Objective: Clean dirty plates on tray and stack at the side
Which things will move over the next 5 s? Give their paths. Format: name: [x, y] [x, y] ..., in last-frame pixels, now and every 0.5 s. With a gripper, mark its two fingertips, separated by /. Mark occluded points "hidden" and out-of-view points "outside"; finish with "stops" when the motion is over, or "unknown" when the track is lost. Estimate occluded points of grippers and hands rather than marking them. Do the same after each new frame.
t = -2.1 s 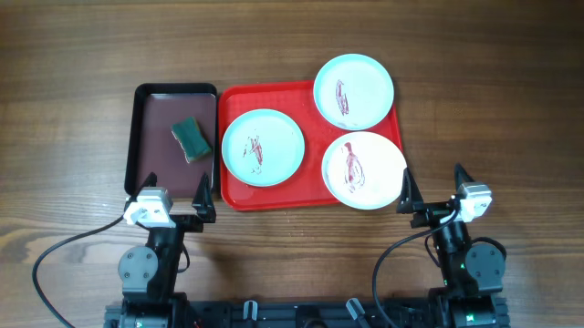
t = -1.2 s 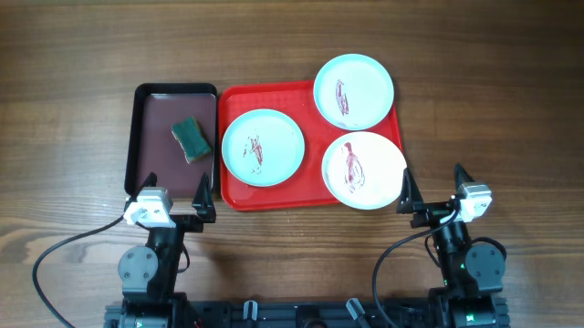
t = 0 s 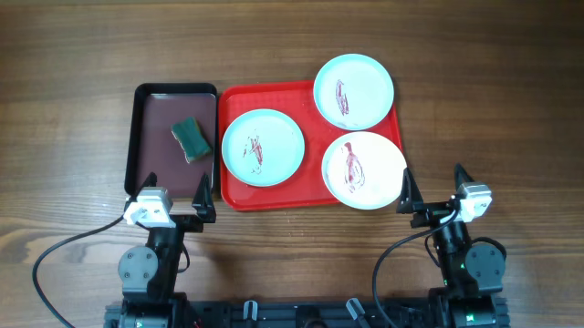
robot's left gripper: [156, 174]/[203, 174] [158, 173]/[205, 175] [155, 167]/[205, 172] [146, 151]/[200, 152] [168, 133]/[215, 123] [189, 135]/[227, 121] [158, 136]/[198, 114] [147, 135]/[185, 108] [157, 139]/[190, 116] [172, 147]/[196, 126] [185, 145]/[205, 134]
robot's right gripper: [408, 169]/[454, 165] [402, 171]/[449, 164] [403, 167]/[455, 152] [392, 138]/[442, 113] [359, 115]/[392, 102] [306, 113]/[331, 113] [300, 122]/[316, 121] [296, 129]/[307, 129] [299, 137]/[303, 137] stops

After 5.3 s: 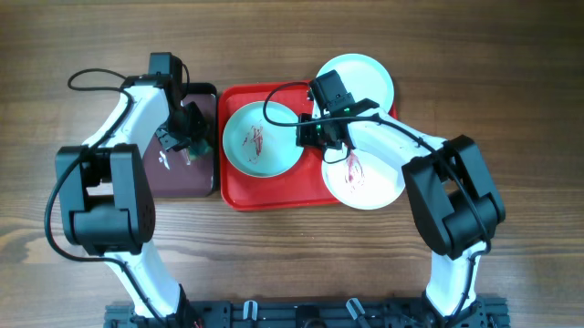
green sponge: [193, 143] [211, 145] [229, 148] [249, 145] [268, 133] [261, 142] [274, 147] [256, 153] [241, 152] [255, 138] [272, 135]
robot's left gripper: [191, 144]/[200, 139] [192, 140]/[193, 140] [224, 115]/[224, 115] [240, 145]/[240, 145] [275, 126]/[275, 126] [254, 145]/[254, 145] [272, 162]/[272, 162] [237, 143]/[237, 143] [248, 152]/[248, 152] [286, 120]/[286, 120] [254, 132]/[254, 132]

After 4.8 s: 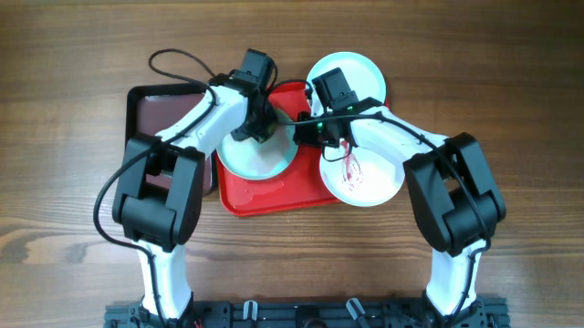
green sponge: [264, 129] [289, 145] [259, 139] [243, 143] [229, 132] [218, 119] [220, 117] stops
mint green plate: [257, 143] [256, 144] [257, 142] [258, 141] [255, 140] [254, 142] [278, 120] [299, 100] [304, 99] [297, 126] [304, 142]
robot's left gripper: [256, 127]/[256, 127] [290, 144]/[290, 144] [263, 131]/[263, 131] [238, 151]/[238, 151] [209, 112]/[209, 112] [214, 113]/[214, 113] [218, 109]/[218, 108] stops
robot's right gripper: [296, 138]/[297, 138] [296, 139]/[297, 139] [297, 137]/[297, 137] [297, 138]/[297, 138] [297, 133]/[298, 133] [293, 140]/[293, 140] [345, 106]/[346, 106] [334, 103]/[334, 102] [333, 99]/[334, 99] [334, 98]/[335, 98] [327, 117]/[328, 117]

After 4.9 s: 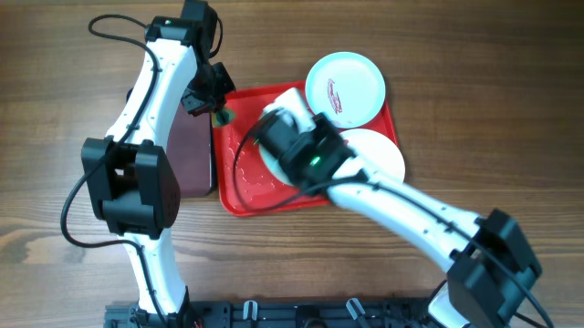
mint green plate: [292, 148] [384, 110] [454, 95] [449, 98] stops
light blue plate: [346, 89] [346, 89] [346, 89] [346, 89] [346, 89] [346, 89] [346, 90] [351, 92] [355, 90] stops
robot's right gripper: [318, 122]/[318, 122] [412, 88]/[413, 88] [493, 114]/[493, 114] [478, 110]/[493, 123] [398, 98]/[415, 97] [388, 116]/[397, 115] [388, 127]/[389, 127] [388, 139]/[389, 140] [392, 134]/[393, 134] [396, 127]/[396, 127] [396, 129]/[410, 133]

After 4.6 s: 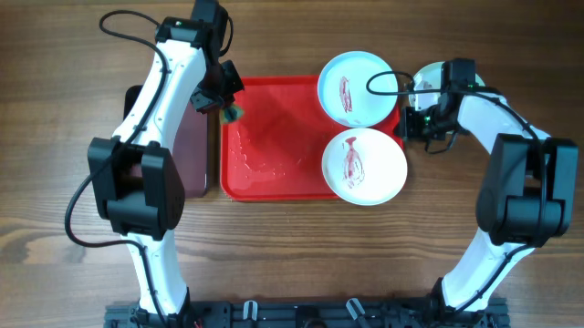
green sponge: [231, 112] [231, 112] [231, 112] [231, 112] [231, 112] [231, 112] [231, 112] [235, 114] [242, 130] [266, 152] [282, 147]
white plate: [364, 167] [364, 167] [360, 166] [356, 165] [312, 156] [263, 157] [263, 157] [265, 148] [266, 142] stops
robot's left gripper: [227, 105]/[227, 105] [227, 105]/[227, 104] [227, 104]/[227, 104] [227, 104]/[227, 104] [227, 104]/[227, 104] [227, 104]/[227, 104] [227, 104]/[227, 104] [227, 103]/[227, 103] [242, 129]/[242, 129] [258, 147]/[258, 147] [294, 134]/[294, 134]
robot's right gripper: [394, 133]/[399, 133] [398, 140]/[412, 144] [403, 156]/[412, 158] [397, 161]/[398, 161] [349, 154]/[350, 154] [307, 144]/[322, 145] [300, 149]/[310, 150] [299, 151]/[300, 151] [305, 140]/[305, 140] stops

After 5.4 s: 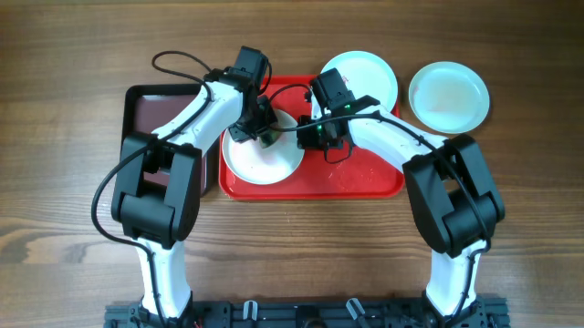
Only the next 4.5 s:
green sponge: [268, 137] [244, 164] [269, 159] [280, 142] [270, 141] [294, 155] [261, 139] [258, 168] [293, 152] [282, 137]
robot's left gripper: [261, 132]/[261, 132] [242, 159]/[242, 159] [275, 155]/[275, 155] [284, 129]/[285, 129] [251, 144]/[251, 144] [296, 152]/[296, 152] [253, 135]/[253, 135] [261, 164]/[261, 164] [300, 144]/[301, 144] [276, 129]/[276, 129]

